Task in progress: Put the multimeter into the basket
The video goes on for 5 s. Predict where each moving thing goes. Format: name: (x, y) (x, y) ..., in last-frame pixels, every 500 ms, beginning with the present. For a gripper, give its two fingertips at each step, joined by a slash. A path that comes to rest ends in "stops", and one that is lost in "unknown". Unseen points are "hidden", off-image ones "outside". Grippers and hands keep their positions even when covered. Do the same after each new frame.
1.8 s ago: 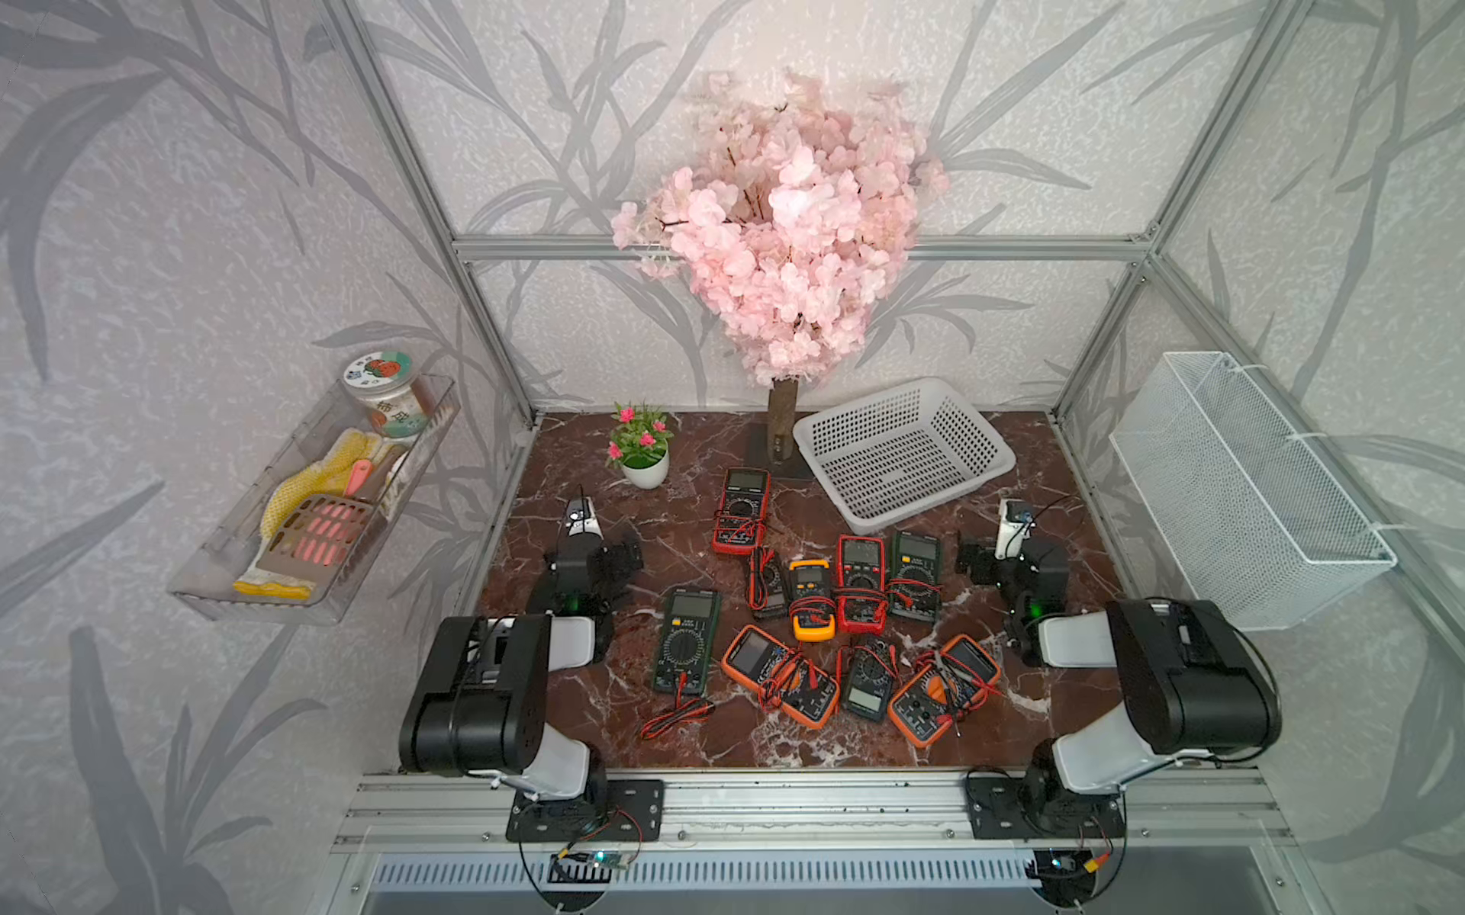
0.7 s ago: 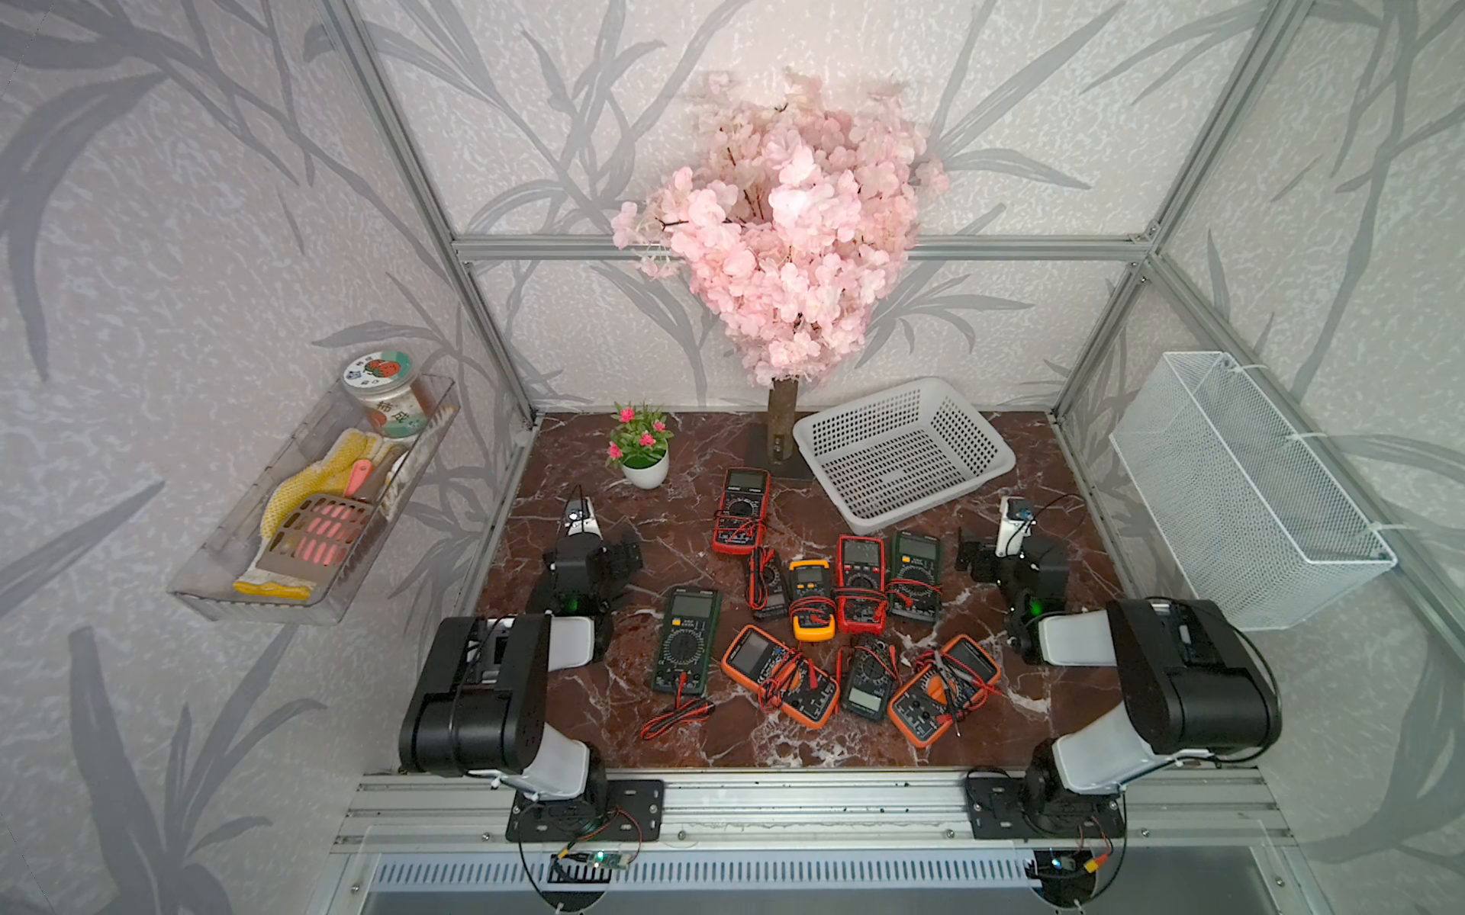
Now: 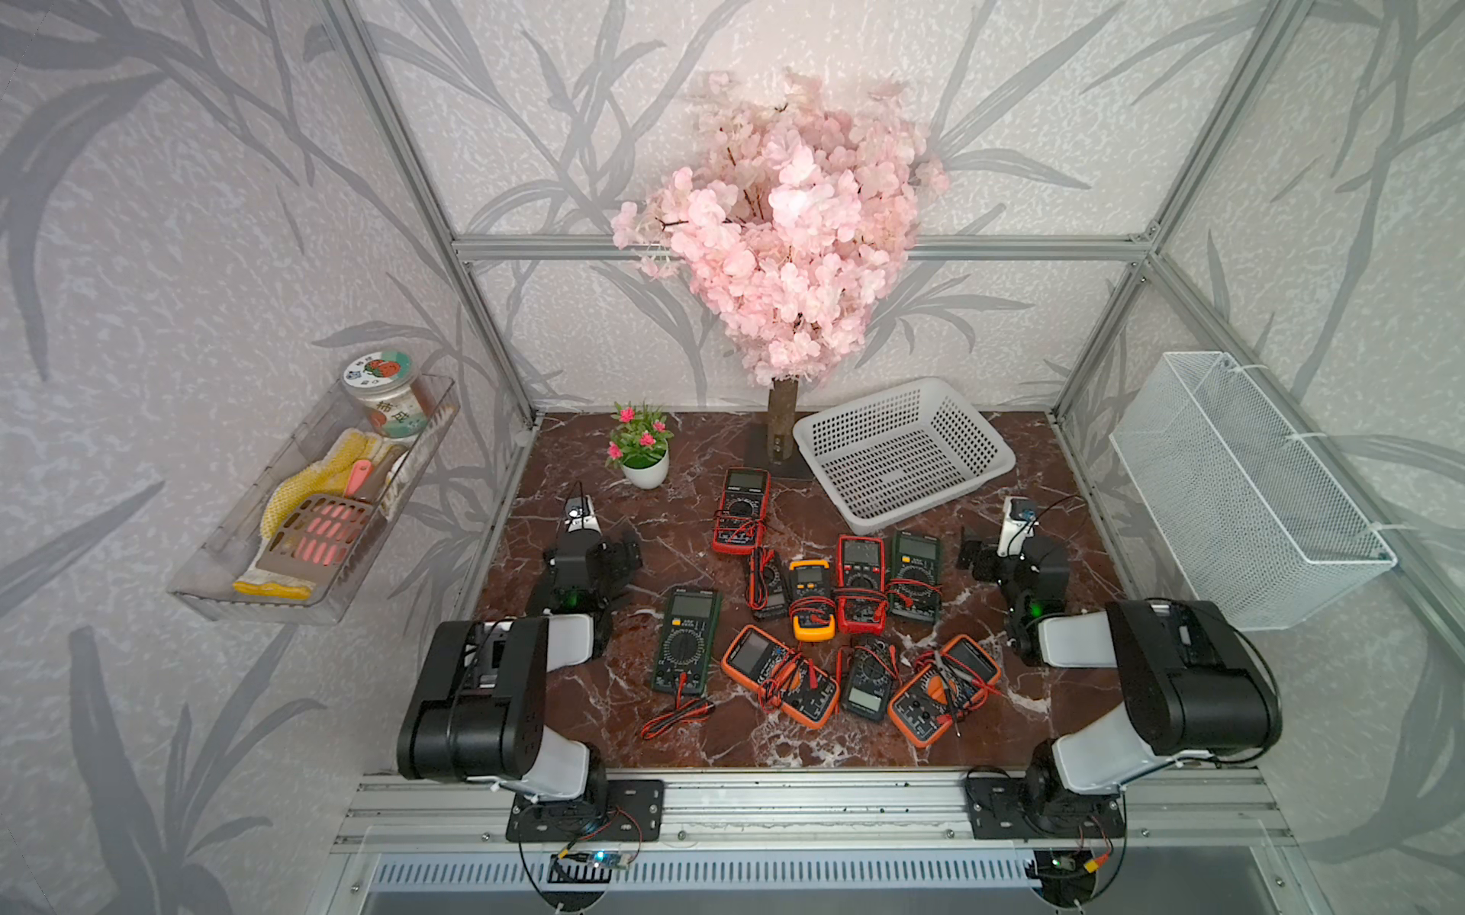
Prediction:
left gripper: (627, 528)/(639, 556) (623, 517)/(634, 544) (621, 504)/(632, 532) (619, 491)/(631, 520) (628, 489)/(639, 519) (653, 504)/(663, 535) (678, 519)/(686, 551) (698, 528)/(704, 560) (708, 527)/(715, 559) (712, 531)/(719, 563) (715, 537)/(722, 569)
right gripper: (959, 565)/(964, 535) (968, 558)/(975, 528) (974, 541)/(981, 511) (981, 523)/(987, 493) (983, 529)/(990, 498) (979, 571)/(988, 537) (975, 613)/(986, 576) (971, 638)/(983, 599) (966, 638)/(979, 599) (948, 654)/(964, 620) (935, 661)/(964, 666)

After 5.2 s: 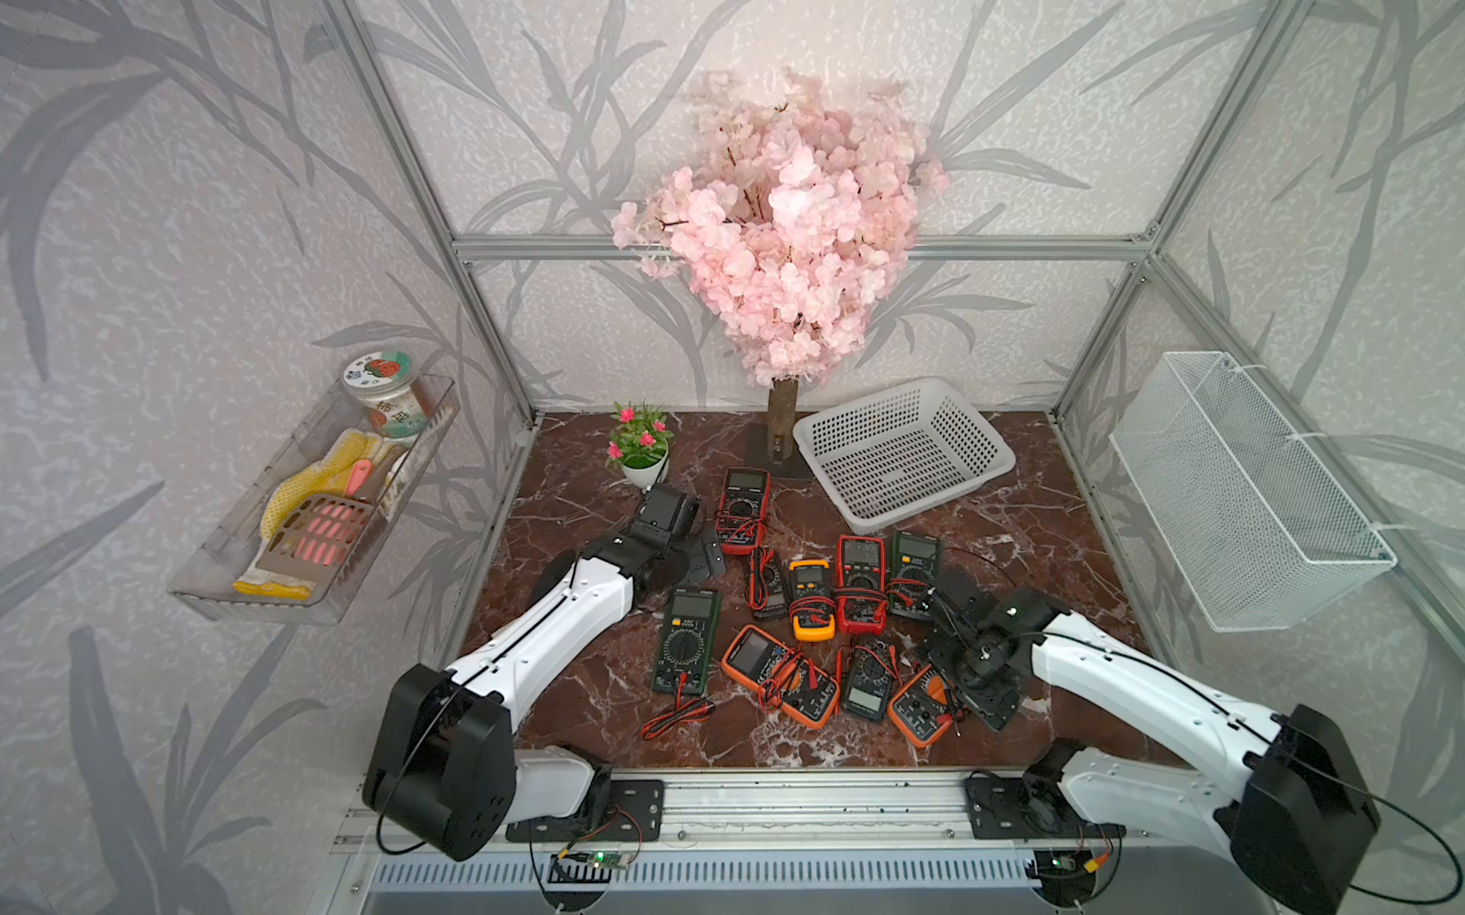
orange multimeter: (943, 691) (943, 691) (964, 705) (941, 591) (918, 478) (927, 459) (944, 464) (940, 464) (902, 458) (888, 471) (881, 476)
white plastic basket: (902, 453) (902, 453) (902, 453) (902, 453) (902, 453) (912, 454) (924, 456) (934, 459) stops
left gripper: (717, 540)/(723, 572) (712, 544)/(719, 576) (710, 542)/(717, 574) (718, 516)/(725, 549) (726, 490)/(733, 524) (736, 483)/(740, 517) (745, 480)/(747, 514) (753, 477)/(752, 512) stops
right gripper: (929, 663)/(964, 684) (920, 668)/(959, 698) (936, 677)/(977, 709) (918, 568)/(958, 592) (899, 459)/(938, 474) (906, 441)/(947, 454) (921, 447)/(963, 459) (915, 449)/(959, 458) (879, 444)/(923, 447) (865, 457)/(909, 460) (858, 455)/(907, 460)

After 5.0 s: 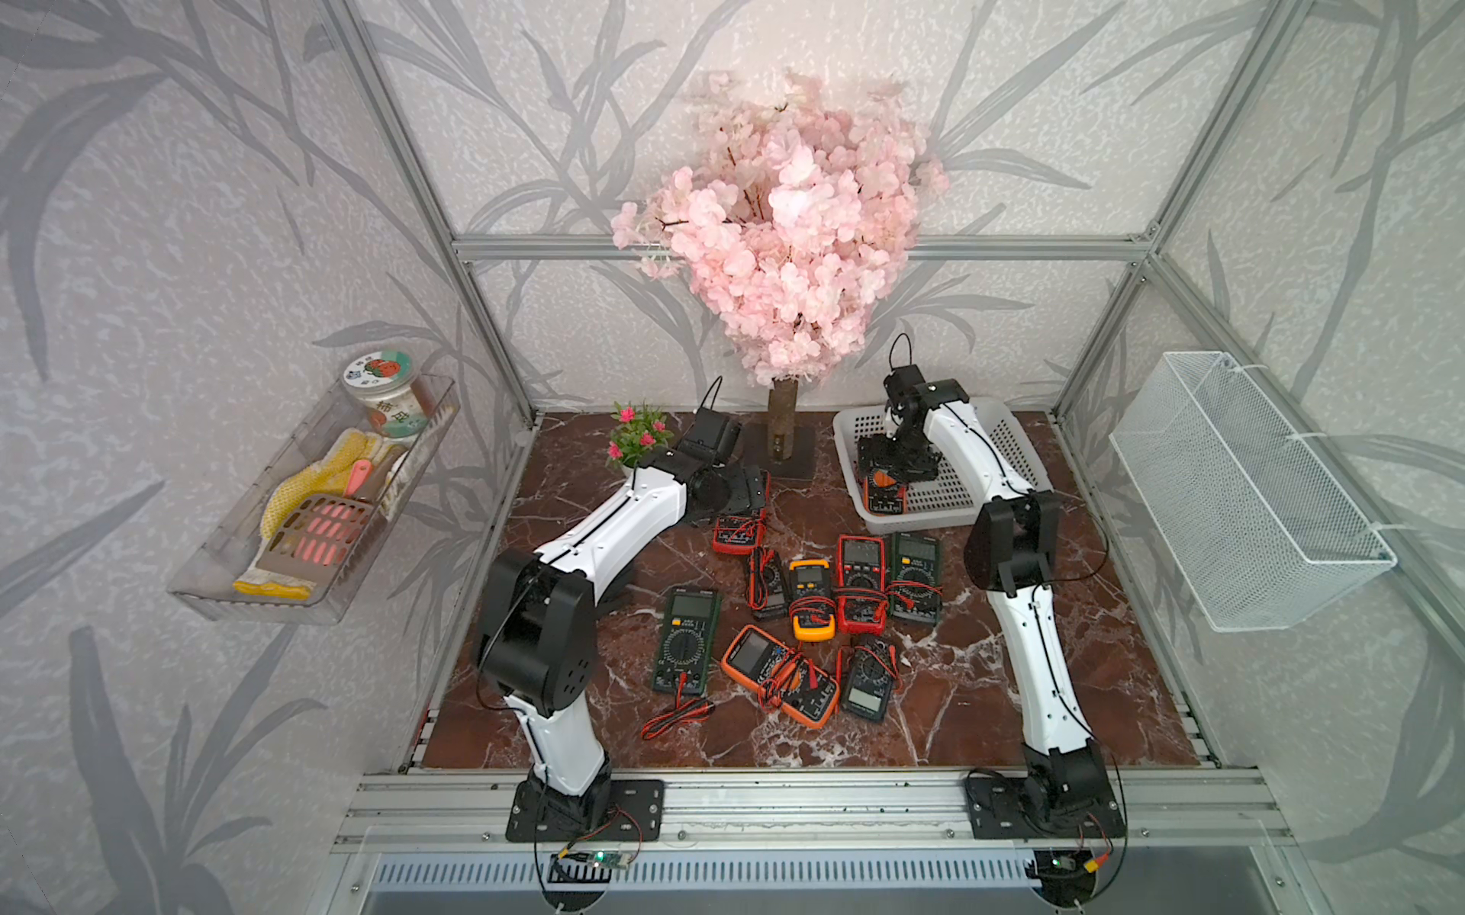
dark green multimeter: (913, 576) (913, 576) (913, 576) (913, 576) (913, 576) (913, 577) (914, 580) (923, 590) (940, 589) (952, 548) (956, 488)
left gripper: (758, 476)/(755, 512) (758, 476)/(755, 512) (748, 485)/(748, 519) (746, 501)/(746, 538) (751, 512)/(751, 549) (758, 515)/(760, 549) (758, 514)/(760, 549) (760, 511)/(762, 545) (762, 505)/(764, 539) stops
right gripper: (858, 455)/(907, 460) (865, 435)/(904, 439) (902, 412)/(918, 375) (920, 531)/(934, 494) (900, 567)/(927, 544) (890, 562)/(936, 565) (889, 562)/(937, 566) (897, 570)/(946, 574) (915, 567)/(964, 573) (927, 526)/(976, 534) (932, 469)/(980, 478)

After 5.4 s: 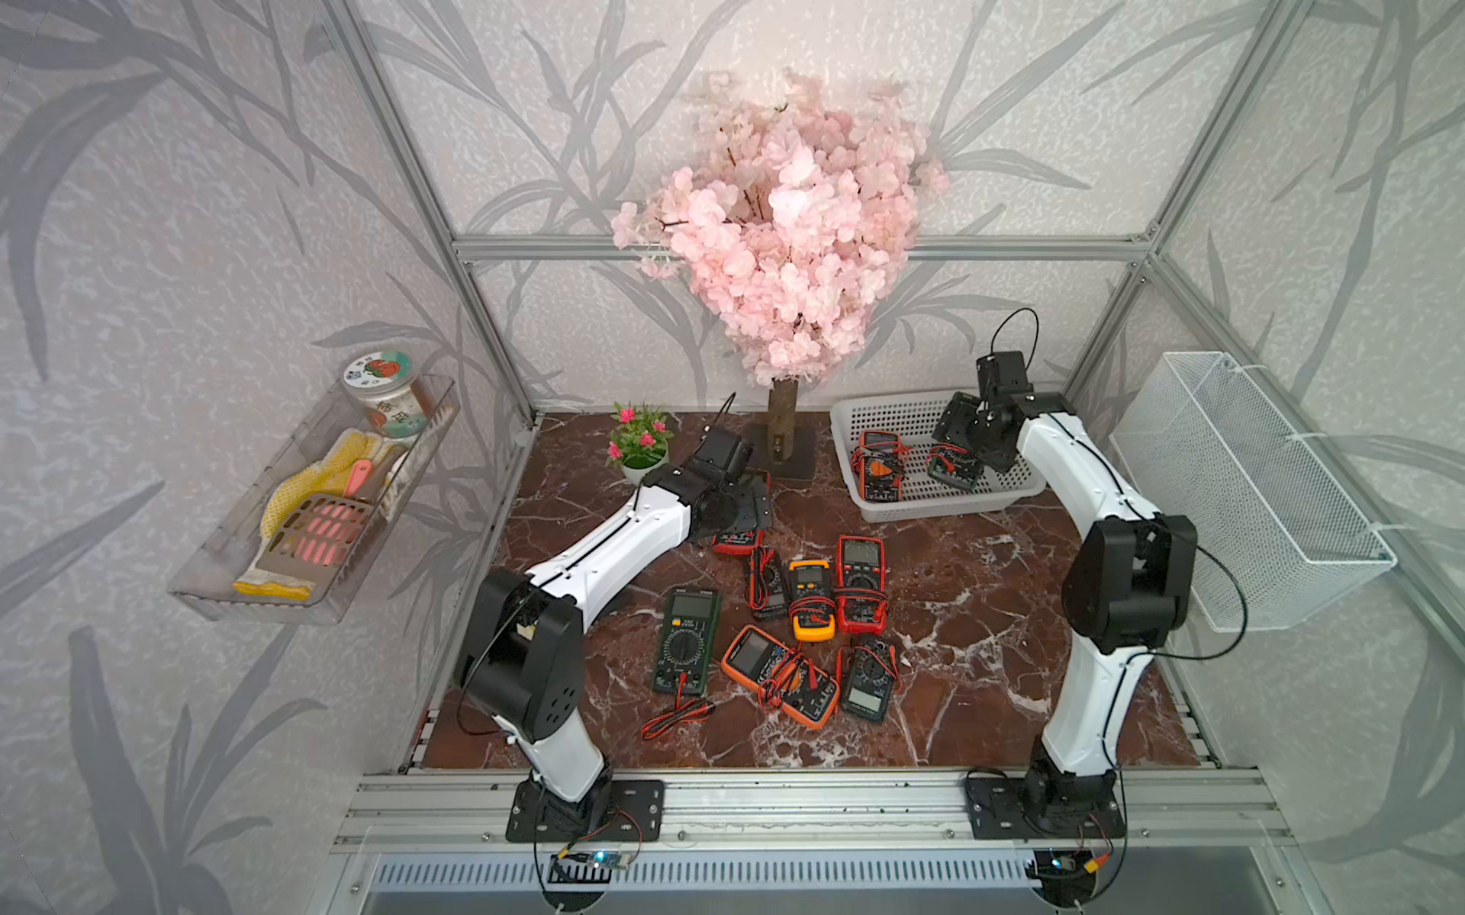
dark green multimeter: (959, 444) (945, 425) (948, 471) (948, 474) (936, 474) stops
left gripper: (765, 492)/(767, 526) (767, 487)/(769, 522) (769, 485)/(771, 519) (771, 485)/(774, 519) (774, 485)/(776, 519) (774, 485)/(776, 519) (774, 485)/(776, 519) (772, 487)/(774, 521) (761, 500)/(763, 537) (751, 514)/(752, 550) (751, 517)/(751, 553)
right gripper: (936, 428)/(982, 437) (923, 412)/(968, 416) (923, 459)/(968, 464) (925, 460)/(968, 464) (916, 457)/(959, 462) (904, 455)/(950, 460) (911, 446)/(945, 434) (928, 448)/(943, 421) (895, 497)/(909, 464) (852, 542)/(879, 520) (834, 566)/(881, 562)

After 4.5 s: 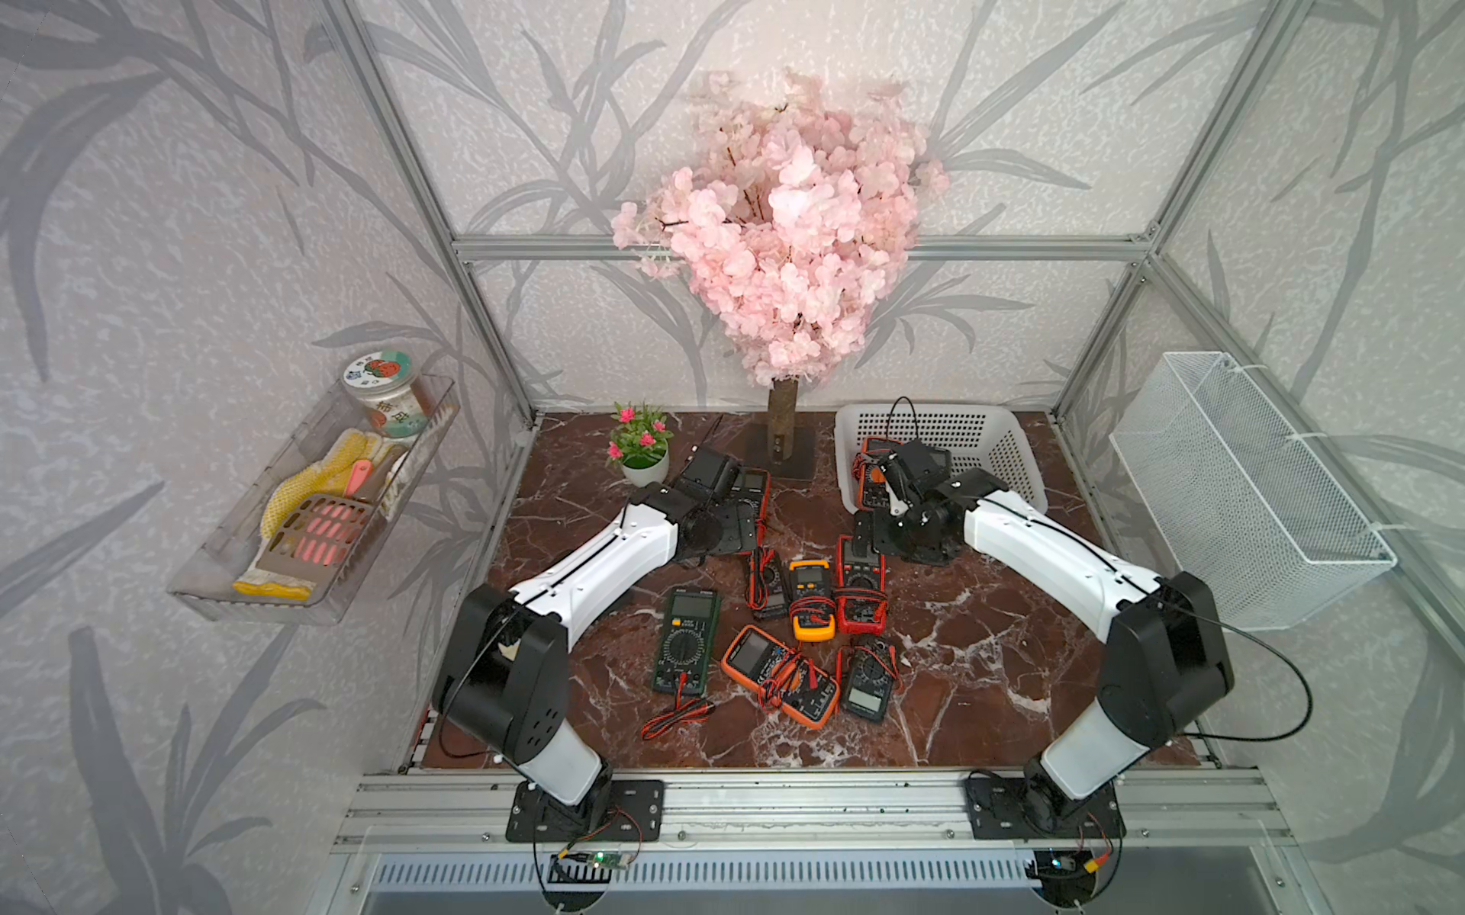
red multimeter: (861, 583) (861, 583) (861, 583) (863, 586) (871, 578) (878, 570) (886, 563) (924, 517) (961, 471) (977, 453) (987, 441)
left gripper: (751, 515)/(751, 551) (751, 517)/(751, 554) (751, 517)/(751, 554) (751, 517)/(751, 554) (753, 512)/(754, 549) (755, 508)/(757, 544) (758, 503)/(760, 540) (766, 493)/(769, 527) (774, 483)/(778, 515) stops
right gripper: (849, 544)/(877, 524) (833, 567)/(881, 565) (831, 572)/(886, 572) (835, 572)/(888, 574) (842, 564)/(896, 567) (849, 557)/(905, 559) (856, 549)/(913, 551) (896, 503)/(951, 509) (936, 457)/(989, 467) (952, 437)/(1002, 448) (962, 425)/(1010, 435)

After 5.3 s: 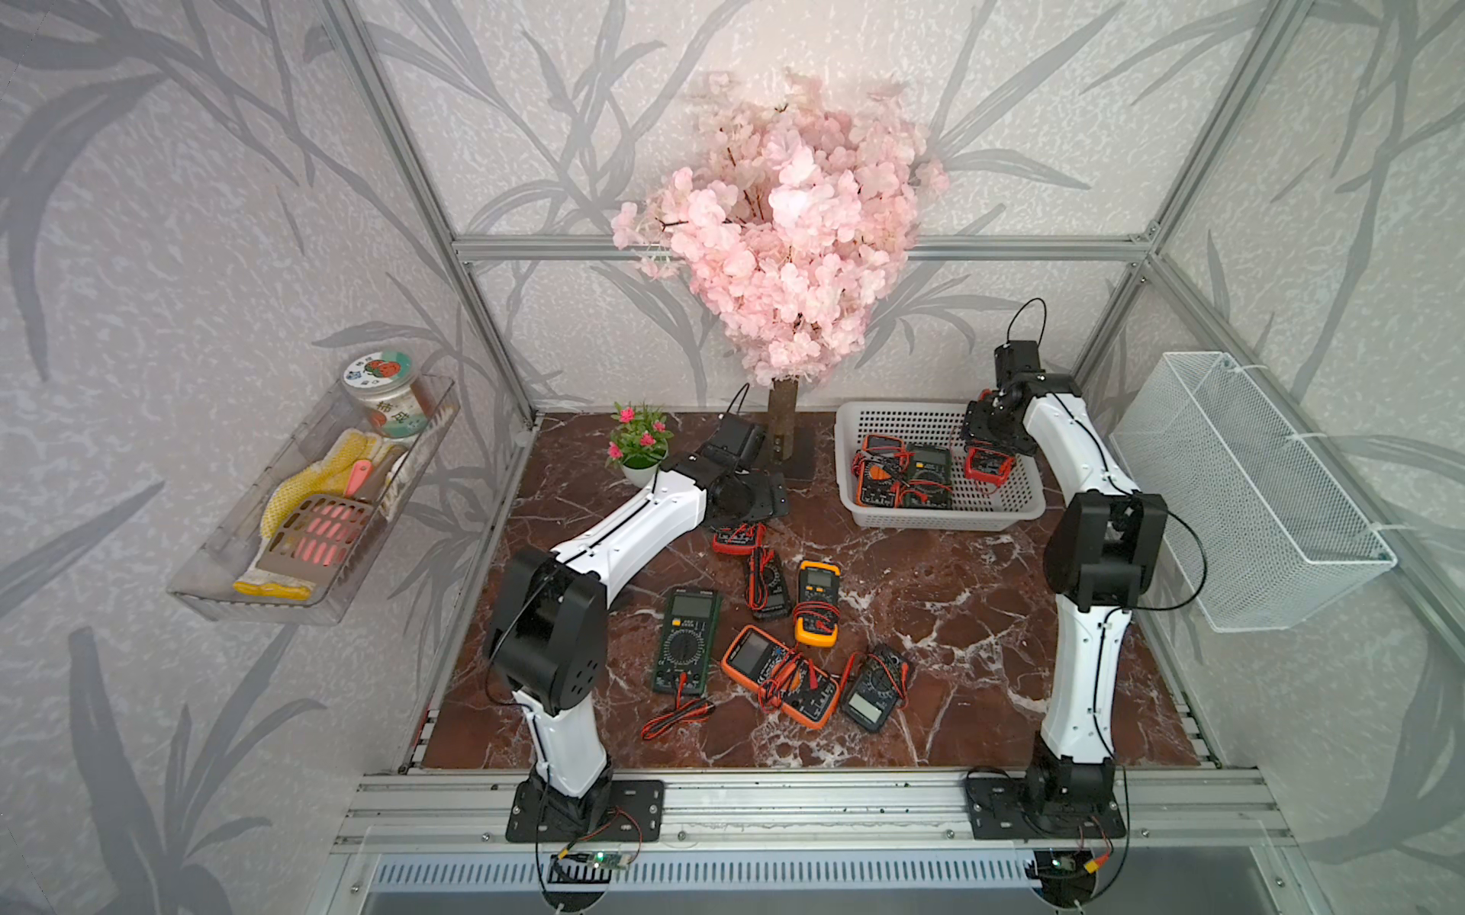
red multimeter: (989, 439) (981, 463) (976, 476) stops
left gripper: (781, 483)/(783, 515) (781, 480)/(783, 512) (781, 480)/(783, 512) (781, 480)/(783, 512) (780, 481)/(782, 514) (778, 485)/(781, 519) (778, 488)/(780, 523) (775, 493)/(779, 527) (772, 495)/(775, 530) (758, 490)/(760, 524) (746, 485)/(746, 519)
right gripper: (964, 425)/(1012, 432) (955, 449)/(1004, 454) (950, 462)/(1001, 467) (950, 460)/(1005, 467) (951, 456)/(1004, 462) (955, 441)/(998, 446) (946, 458)/(981, 460) (948, 450)/(976, 439) (935, 459)/(954, 436) (893, 498)/(906, 466) (870, 517)/(881, 483)

